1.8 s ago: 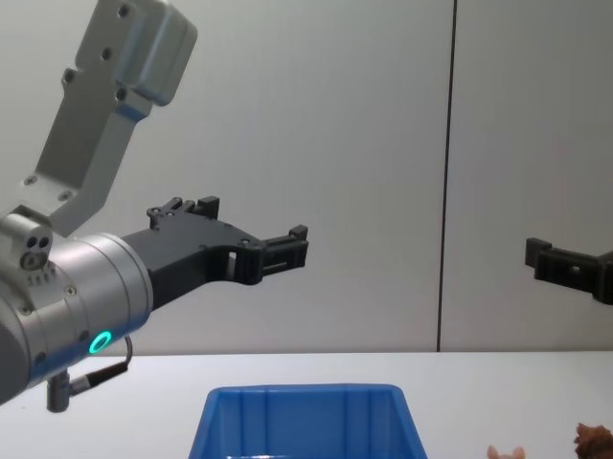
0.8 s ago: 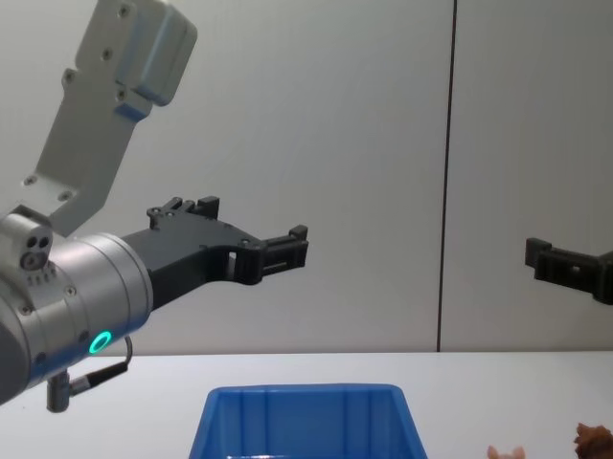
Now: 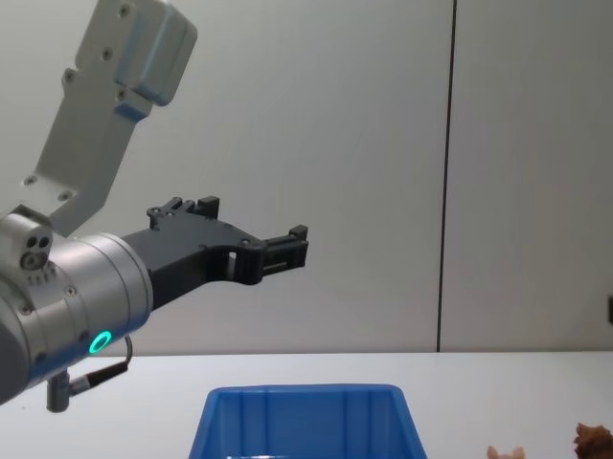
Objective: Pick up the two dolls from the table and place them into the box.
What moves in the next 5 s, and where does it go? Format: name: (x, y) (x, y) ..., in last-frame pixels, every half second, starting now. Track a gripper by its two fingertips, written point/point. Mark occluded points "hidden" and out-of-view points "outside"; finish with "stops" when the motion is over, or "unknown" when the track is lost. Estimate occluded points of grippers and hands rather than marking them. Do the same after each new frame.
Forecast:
brown toy lion: (598, 448) (598, 448) (598, 448) (598, 448) (598, 448) (602, 448) (597, 446) (593, 423) (577, 347) (524, 294) (429, 322)
right gripper: (611, 310)/(611, 288) outside outside (583, 451)/(611, 430) outside outside outside (586, 437)/(611, 426) (565, 366)/(595, 351) (510, 305)/(541, 291) (417, 335)/(446, 320)

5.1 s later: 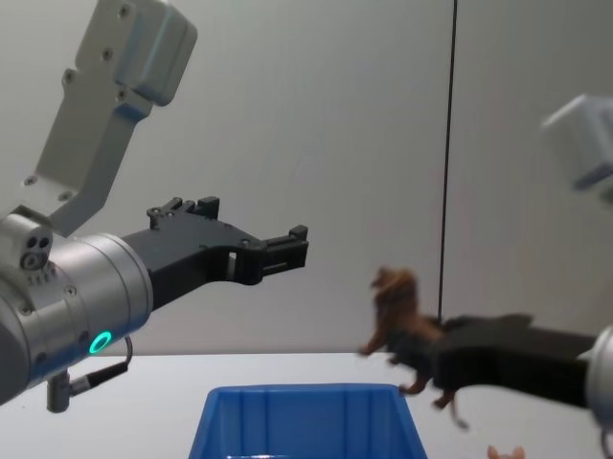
pink toy pig: (506, 456) (506, 456) (506, 456) (506, 456) (506, 456) (506, 456) (506, 456) (506, 456) (504, 455) (490, 452) (506, 426)
right gripper: (397, 345)/(425, 330) (340, 387)/(397, 359) (338, 379)/(415, 348) (448, 325)/(525, 305) (511, 368)/(586, 346) outside outside outside outside outside (490, 457)/(527, 448)

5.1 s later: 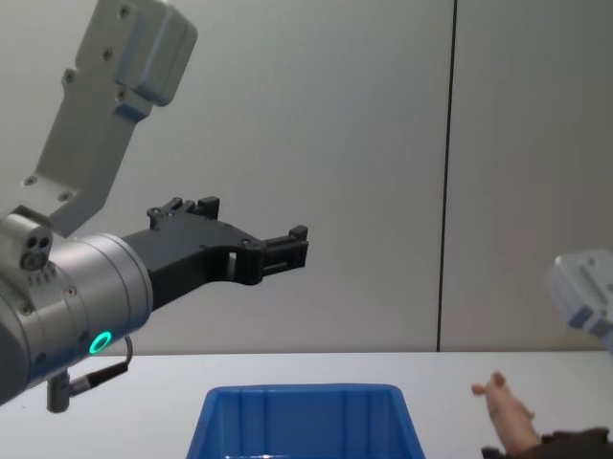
pink toy pig: (511, 420) (481, 368) (439, 322) (390, 320) hidden hidden hidden hidden hidden hidden hidden
left gripper: (210, 210)/(300, 244) (210, 210)/(300, 244) (210, 210)/(300, 244) (210, 210)/(300, 244) (210, 210)/(300, 244) (210, 210)/(300, 244) (189, 232)/(279, 264) (136, 286)/(227, 313) (83, 340)/(174, 363) outside outside
right gripper: (490, 457)/(527, 448) (458, 408)/(495, 394) (415, 362)/(451, 348) (348, 378)/(390, 361) (288, 420)/(353, 394) (314, 380)/(384, 362) (363, 333)/(432, 321) outside outside outside outside

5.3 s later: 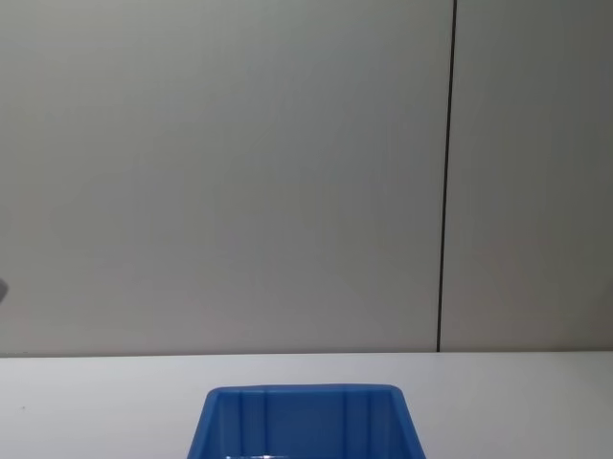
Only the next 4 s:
blue toy duck: hidden hidden hidden hidden hidden (87, 439) (115, 344) (179, 312) hidden
left gripper: outside outside outside outside outside (65, 430)/(105, 440) (97, 353)/(135, 362) (164, 319)/(195, 329) (235, 333)/(269, 348)

